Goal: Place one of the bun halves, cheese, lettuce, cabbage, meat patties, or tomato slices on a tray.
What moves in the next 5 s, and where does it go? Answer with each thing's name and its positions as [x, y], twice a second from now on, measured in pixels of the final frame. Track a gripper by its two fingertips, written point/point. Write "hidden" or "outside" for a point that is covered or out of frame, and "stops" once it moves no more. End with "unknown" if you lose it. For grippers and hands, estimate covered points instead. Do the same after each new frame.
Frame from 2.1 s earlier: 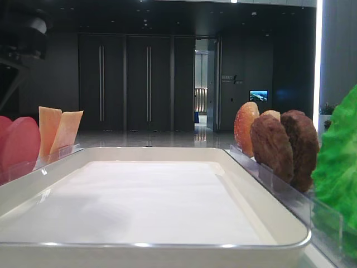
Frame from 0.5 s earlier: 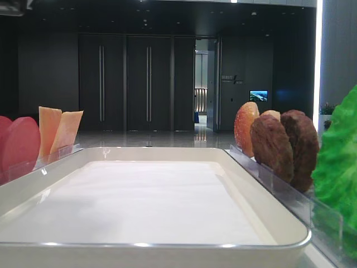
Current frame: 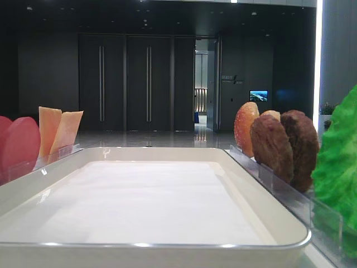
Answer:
toasted bun half with pale cut face: hidden [24, 58] [113, 87] [154, 137] [152, 154] [149, 171] [145, 188] [138, 203] stops
black two-finger gripper: outside [7, 16]/[3, 36] [103, 52]/[79, 69] [143, 108]/[125, 124] [141, 123]/[115, 145] [139, 139]/[106, 165] [132, 148]/[88, 180] [108, 130]/[48, 166] [72, 90]/[24, 121] [38, 51]/[0, 78] outside

